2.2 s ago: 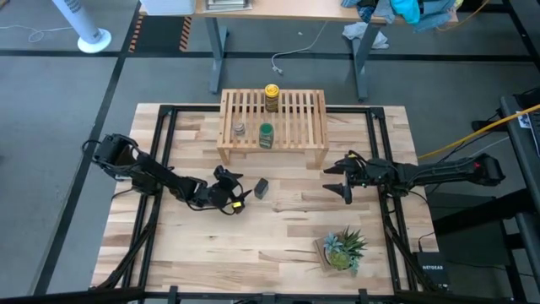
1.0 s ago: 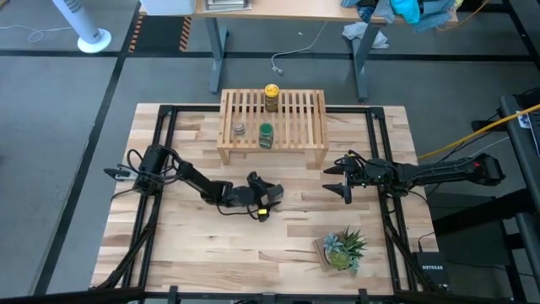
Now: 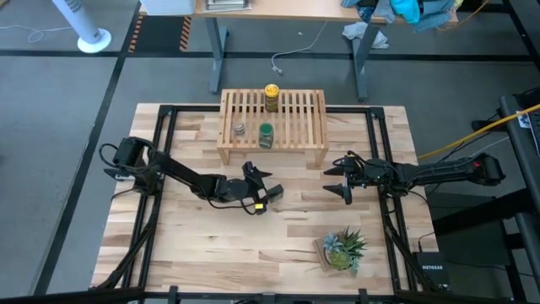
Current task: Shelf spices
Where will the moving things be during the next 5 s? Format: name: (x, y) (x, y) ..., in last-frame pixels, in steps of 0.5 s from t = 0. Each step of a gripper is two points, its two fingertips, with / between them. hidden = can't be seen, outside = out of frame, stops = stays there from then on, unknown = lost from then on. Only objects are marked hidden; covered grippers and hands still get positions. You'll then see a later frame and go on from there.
robot's left gripper: (272, 174)/(279, 191) (265, 170)/(273, 185) (266, 170)/(275, 186) (265, 170)/(272, 188) (257, 177)/(263, 190) (257, 186)/(257, 186) (263, 190)/(263, 190) (271, 195)/(271, 195) (274, 198)/(274, 198) (278, 197)/(278, 197) (267, 198)/(267, 198)

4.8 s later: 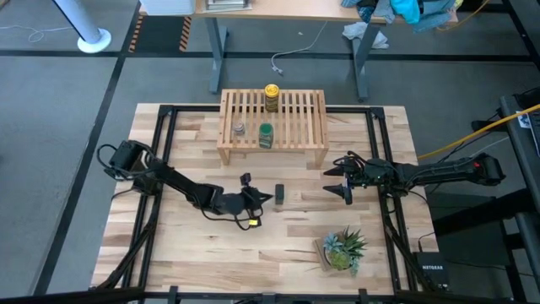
black spice tin: (279, 194) (279, 194) (281, 193) (282, 189) (283, 186) stops
robot's left gripper: (273, 195)/(273, 195) (270, 201)/(270, 201) (278, 203)/(278, 203) (286, 192)/(286, 192) (293, 204)/(293, 204) (266, 188)/(266, 188) (214, 176)/(214, 176) (223, 190)/(223, 190) (238, 197)/(238, 197) (231, 193)/(231, 193) (230, 194)/(230, 194)

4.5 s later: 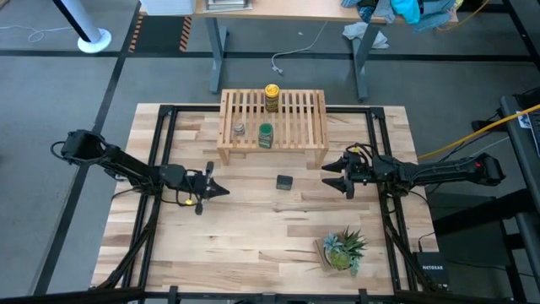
black spice tin: (284, 182) (284, 182) (284, 182) (284, 182) (284, 182) (284, 182) (283, 183) (282, 184) (281, 180) (287, 167) (290, 155)
robot's right gripper: (322, 180)/(322, 168) (316, 180)/(316, 171) (300, 187)/(301, 179) (293, 185)/(296, 176) (294, 185)/(298, 175) (290, 186)/(294, 176) (280, 189)/(284, 178) (279, 186)/(282, 180) (277, 184)/(279, 178) (286, 171)/(288, 164) (302, 146)/(304, 140)

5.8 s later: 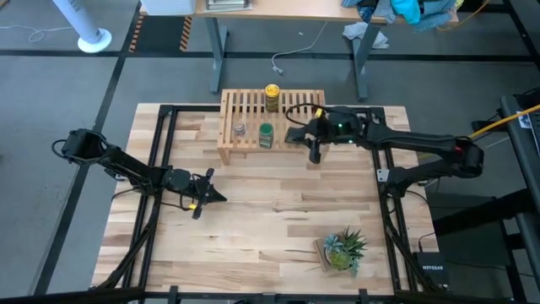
robot's right gripper: (293, 139)/(295, 132) (291, 138)/(292, 130) (291, 139)/(293, 130) (289, 136)/(291, 126) (291, 136)/(293, 127) (291, 136)/(293, 127) (291, 136)/(293, 126) (289, 136)/(293, 120) (301, 133)/(305, 113) (313, 169)/(311, 150) (319, 183)/(317, 165)

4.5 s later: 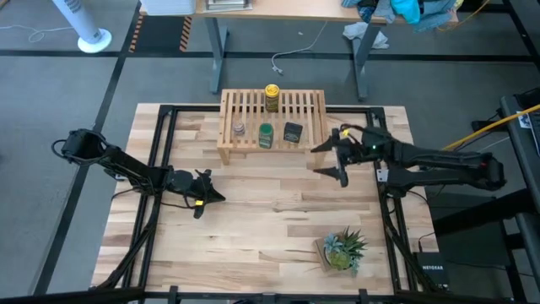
robot's left gripper: (226, 199)/(226, 199) (226, 199)/(226, 199) (224, 200)/(224, 200) (221, 201)/(221, 201) (220, 200)/(220, 200) (217, 195)/(217, 195) (211, 189)/(211, 189) (207, 186)/(207, 186) stops
robot's right gripper: (313, 169)/(311, 150) (319, 183)/(317, 165) (329, 185)/(326, 168) (329, 187)/(327, 170) (329, 187)/(327, 170) (328, 183)/(327, 166) (330, 189)/(327, 172) (334, 193)/(328, 176) (334, 194)/(328, 176) (329, 186)/(327, 169) (329, 185)/(327, 169)

